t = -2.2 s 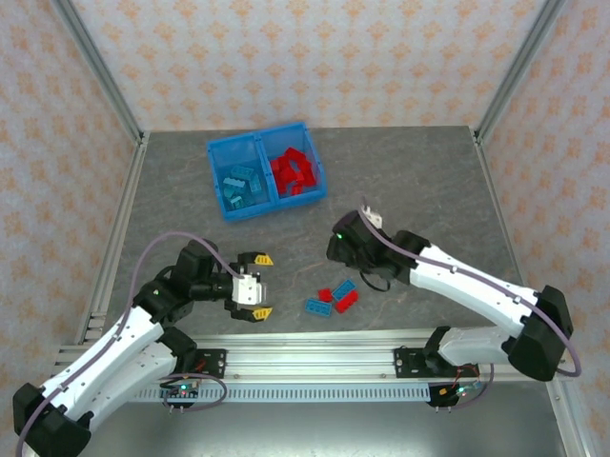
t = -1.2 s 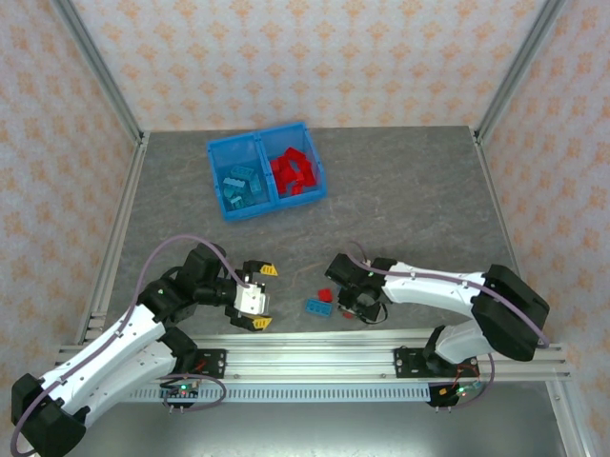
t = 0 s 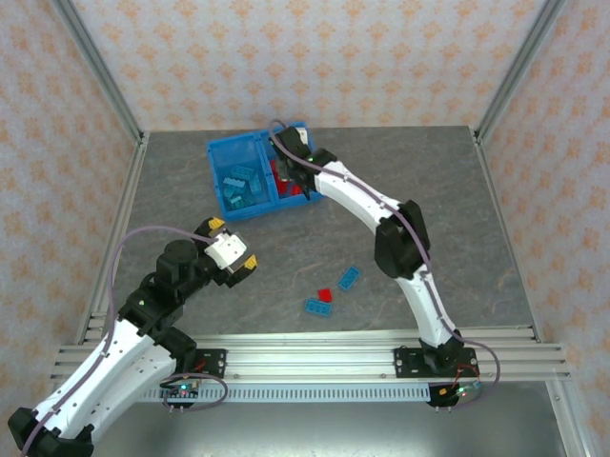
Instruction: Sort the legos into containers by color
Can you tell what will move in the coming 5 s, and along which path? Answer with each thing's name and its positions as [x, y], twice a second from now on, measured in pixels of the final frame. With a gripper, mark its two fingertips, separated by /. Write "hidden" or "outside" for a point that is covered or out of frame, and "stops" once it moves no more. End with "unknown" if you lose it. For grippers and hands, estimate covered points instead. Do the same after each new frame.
blue lego brick: [349, 278] [349, 278] [349, 278] [349, 278] hidden hidden hidden hidden hidden hidden [248, 167]
robot's left gripper: [225, 224]/[252, 254] [224, 224]/[251, 253] [227, 223]/[255, 250] [278, 225]/[299, 244] [343, 272]/[363, 286] [339, 273]/[355, 283] [346, 274]/[354, 280] [318, 232]/[328, 236] [250, 174]/[260, 173] [246, 154]/[255, 151] [241, 156]/[260, 151]
robot's right gripper: [288, 166]/[294, 166] [291, 172]/[298, 172] [293, 172]/[306, 173] [343, 193]/[370, 196] [408, 243]/[440, 258] [385, 276]/[418, 286] [388, 294]/[423, 303] [375, 260]/[410, 272] [348, 226]/[383, 237] [346, 219]/[381, 230] [344, 219]/[377, 229]

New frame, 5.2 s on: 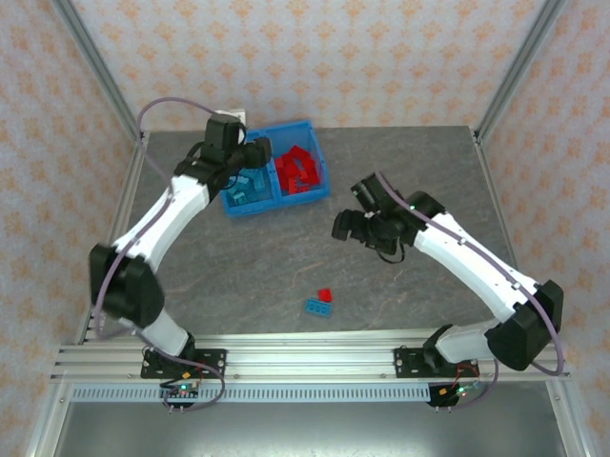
small red lego brick: [325, 295] [325, 295] [325, 295] [325, 295] hidden hidden hidden [294, 169] stops
robot's left gripper: [241, 148]/[264, 146] [256, 244]/[265, 286] [257, 290]/[251, 333] [260, 295]/[253, 337] [272, 262]/[272, 304] [258, 220]/[278, 254] [251, 218]/[272, 250] [217, 194]/[253, 207] [274, 240]/[305, 255] [304, 291]/[331, 311] [304, 301]/[329, 316]
robot's right gripper: [340, 233]/[373, 242] [318, 288]/[349, 290] [314, 291]/[336, 292] [324, 289]/[333, 289] [309, 217]/[317, 218] [292, 146]/[300, 147] [283, 143]/[297, 147] [290, 129]/[309, 133] [339, 215]/[369, 216] [362, 250]/[396, 250] [368, 265]/[403, 265]

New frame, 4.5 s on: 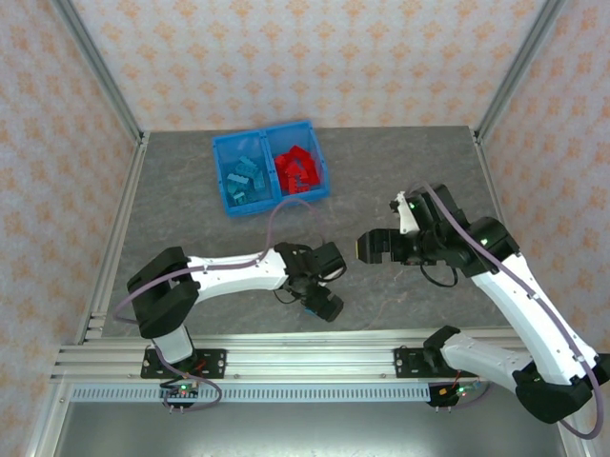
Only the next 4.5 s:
blue lego brick: [318, 308] hidden hidden hidden hidden [251, 152] [251, 157] stops
robot's left gripper: [304, 291]/[331, 311] [304, 301]/[329, 315] [306, 302]/[325, 312] [266, 211]/[288, 213] [230, 157]/[250, 153] [226, 144]/[251, 135] [211, 141]/[239, 131] [176, 211]/[215, 207] [170, 234]/[206, 230] [185, 220]/[218, 218]
robot's right gripper: [362, 250]/[396, 250] [368, 265]/[403, 265] [370, 278]/[404, 278] [353, 261]/[386, 262] [342, 246]/[374, 249] [341, 242]/[373, 246] [370, 219]/[408, 225] [434, 208]/[465, 224] [425, 221]/[456, 233] [420, 210]/[452, 221]

